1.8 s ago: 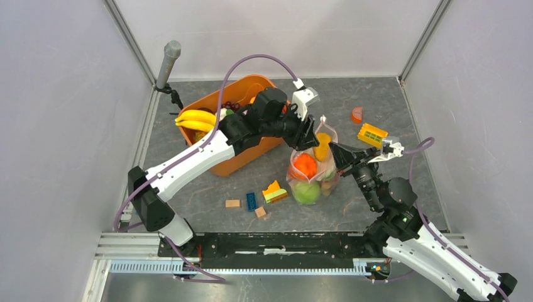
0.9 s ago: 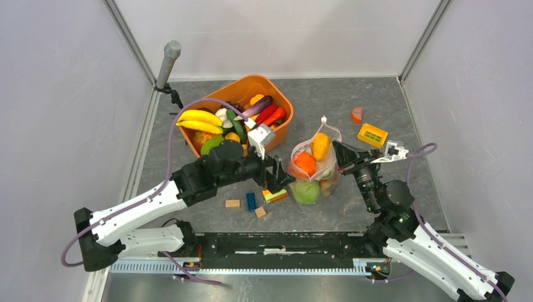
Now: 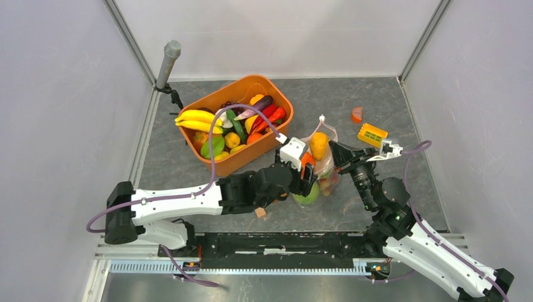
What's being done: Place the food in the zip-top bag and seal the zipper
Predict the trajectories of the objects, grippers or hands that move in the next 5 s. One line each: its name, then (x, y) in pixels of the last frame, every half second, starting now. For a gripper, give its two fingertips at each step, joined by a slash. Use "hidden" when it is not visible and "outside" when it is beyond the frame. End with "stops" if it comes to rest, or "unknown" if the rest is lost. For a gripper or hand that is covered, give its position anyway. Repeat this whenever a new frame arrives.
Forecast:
green cucumber: (236, 126) (236, 126) (236, 126) (236, 126) hidden (236, 126) (236, 126) (236, 126) (237, 126) (238, 123) (233, 109)
robot's left gripper: (300, 166)/(317, 175) (311, 169)/(312, 169) (314, 173)/(315, 174) (282, 153)/(301, 172) (249, 119)/(270, 128) (241, 108)/(263, 108) (230, 102)/(250, 99) (223, 114)/(240, 109) (228, 114)/(234, 112) (231, 108)/(237, 107) (217, 94)/(223, 92)

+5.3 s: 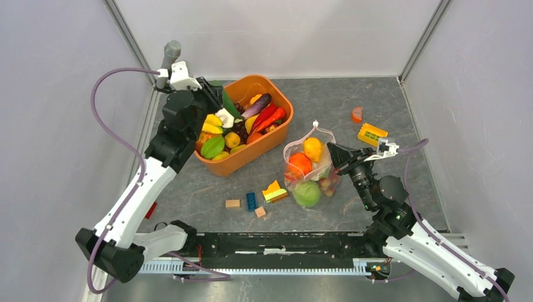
clear zip-top bag: (311, 169) (310, 169) (310, 169) (313, 171) (314, 170) (316, 173) (318, 174) (319, 174) stops
green cucumber: (227, 99) (292, 133) (306, 146) (311, 156) (307, 157) (311, 163) (314, 166) (317, 167) (320, 172) stops
small orange pumpkin: (299, 165) (298, 166) (298, 166) (301, 170) (300, 170) (303, 177) (305, 182) (305, 182) (305, 181) (307, 177) (308, 174)
yellow toy fruit: (313, 149) (312, 150) (313, 151) (317, 155) (316, 154) (318, 157) stops
round green cabbage: (306, 194) (306, 194) (307, 194) (315, 196) (318, 195) (325, 194) (328, 193) stops
robot's left gripper: (215, 88)/(221, 87) (285, 114)/(290, 117) (305, 127)/(311, 130) (312, 138)/(318, 142) (306, 140)/(312, 141) (306, 146)/(312, 146) (299, 143)/(306, 143) (307, 152)/(316, 154) (322, 167)/(325, 169) (322, 169)/(326, 172) (311, 156)/(329, 172)

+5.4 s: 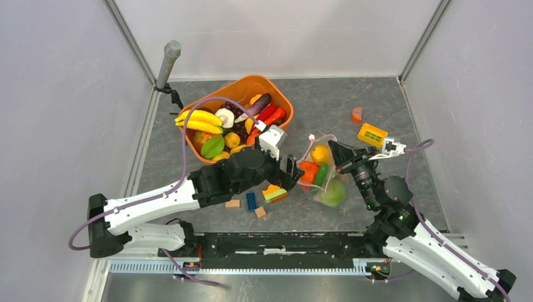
clear zip-top bag: (322, 173) (321, 173) (319, 172) (312, 165) (305, 159) (308, 162) (314, 171) (312, 176) stops
green cucumber: (321, 175) (318, 176) (316, 178) (315, 178) (306, 174) (308, 178) (303, 186) (300, 189) stops
small orange pumpkin: (308, 173) (306, 173) (305, 173) (308, 165) (301, 159) (305, 165) (312, 181) (308, 190) stops
yellow toy fruit: (321, 156) (318, 156) (317, 155) (320, 149) (314, 145) (321, 152) (329, 167) (329, 177) (328, 182) stops
round green cabbage: (332, 193) (331, 193) (331, 192) (317, 193) (301, 189) (300, 190) (296, 194) (291, 200) stops
robot's left gripper: (283, 158)/(303, 171) (286, 162)/(299, 169) (298, 166)/(298, 166) (299, 150)/(299, 150) (302, 143)/(302, 143) (303, 149)/(303, 149) (310, 153)/(310, 153) (311, 156)/(311, 156) (312, 159)/(312, 159) (312, 160)/(312, 160) (309, 150)/(305, 167)
robot's right gripper: (330, 140)/(330, 140) (328, 140)/(328, 140) (325, 141)/(326, 141) (324, 135)/(334, 129) (336, 104)/(349, 101) (343, 122)/(354, 116) (330, 152)/(335, 133) (331, 156)/(332, 149) (331, 163)/(332, 148) (329, 161)/(329, 161) (332, 157)/(332, 157)

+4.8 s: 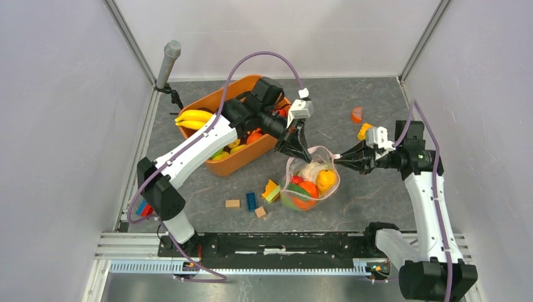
clear zip-top bag: (310, 179) (309, 179) (310, 178) (309, 177) (309, 176) (309, 176) (317, 173) (326, 169) (327, 170) stops
green cucumber: (298, 191) (297, 192) (297, 190) (297, 185) (295, 178) (290, 171) (296, 168) (303, 165) stops
small orange pumpkin: (306, 194) (307, 193) (306, 192) (305, 190) (301, 189) (299, 184) (306, 180) (313, 175) stops
yellow toy fruit: (326, 181) (326, 180) (326, 179) (326, 179) (323, 179) (322, 173) (327, 170) stops
round green cabbage: (292, 199) (293, 198) (294, 197) (292, 196) (292, 194) (292, 191) (304, 188) (316, 184) stops
robot's left gripper: (311, 161)/(311, 161) (296, 137)/(298, 161) (276, 175)/(284, 200) (283, 176)/(286, 182) (276, 175)/(276, 175) (270, 165)/(270, 165) (266, 147)/(279, 166) (300, 121)/(312, 148) (345, 132)/(350, 156) (350, 140)/(352, 151) (350, 148)/(350, 149)
robot's right gripper: (330, 159)/(330, 159) (335, 156)/(335, 156) (336, 155)/(336, 155) (336, 155)/(336, 155) (338, 155)/(338, 155) (346, 148)/(346, 148) (350, 142)/(350, 142) (349, 143)/(349, 143) (347, 146)/(347, 146) stops

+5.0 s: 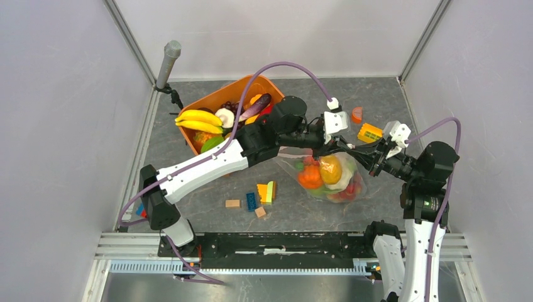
clear zip-top bag: (328, 173) (327, 174) (326, 174) (323, 175) (323, 175) (322, 175) (319, 173) (317, 172) (319, 168) (320, 165) (322, 163)
green cucumber: (301, 167) (301, 166) (299, 164) (296, 168) (296, 169) (296, 169) (295, 168) (296, 166) (300, 164) (301, 160) (302, 156)
yellow toy fruit: (330, 169) (330, 169) (328, 168) (326, 170) (326, 170) (325, 169) (323, 167) (323, 165) (326, 161) (328, 158) (330, 155)
round green cabbage: (316, 187) (316, 187) (314, 186) (310, 187) (310, 187) (309, 188) (306, 188) (303, 187) (305, 186) (306, 184) (307, 181)
robot's left gripper: (350, 148)/(350, 149) (347, 149)/(347, 149) (338, 148)/(338, 148) (338, 151)/(338, 151) (338, 155)/(338, 155) (330, 153)/(330, 153) (307, 150)/(307, 150) (293, 151)/(293, 151) (282, 151)/(282, 151) (276, 147)/(276, 147) (269, 140)/(275, 149)
robot's right gripper: (347, 148)/(347, 148) (348, 147)/(348, 147) (347, 148)/(347, 148) (342, 156)/(349, 144) (343, 153)/(343, 152) (345, 149)/(345, 149) (347, 145)/(347, 145) (349, 142)/(349, 142) (354, 136)/(354, 136) (357, 133)/(357, 133) (358, 132)/(358, 132)

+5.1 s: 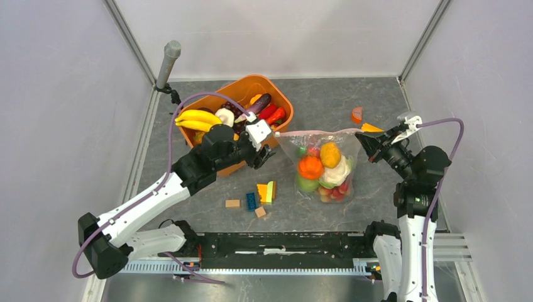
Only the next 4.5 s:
clear zip-top bag: (322, 163) (334, 152) (354, 123) (326, 153) (316, 177) (316, 178) (310, 184) stops
green cucumber: (302, 155) (311, 143) hidden hidden (294, 162) (293, 163) (287, 171) stops
small orange pumpkin: (311, 168) (321, 155) (339, 124) (315, 154) (306, 170) (303, 172) (293, 185) stops
yellow toy fruit: (331, 154) (339, 142) (352, 124) (324, 154) (304, 188) (304, 190) (307, 202) stops
round green cabbage: (307, 181) (320, 170) hidden hidden (332, 150) (331, 151) (323, 153) stops
robot's left gripper: (266, 138)/(276, 151) (259, 130)/(276, 151) (251, 124)/(271, 143) (252, 126)/(272, 143) (253, 126)/(273, 144) (256, 129)/(275, 146) (257, 132)/(275, 149) (256, 138)/(274, 153) (240, 150)/(261, 158) (217, 144)/(241, 148)
robot's right gripper: (358, 132)/(358, 132) (365, 118)/(365, 118) (355, 127)/(355, 127) (331, 162)/(338, 149) (335, 146)/(346, 136) (310, 167)/(318, 162) (311, 166)/(326, 157) (306, 163)/(325, 151) (301, 170)/(316, 154) (348, 151)/(375, 152)

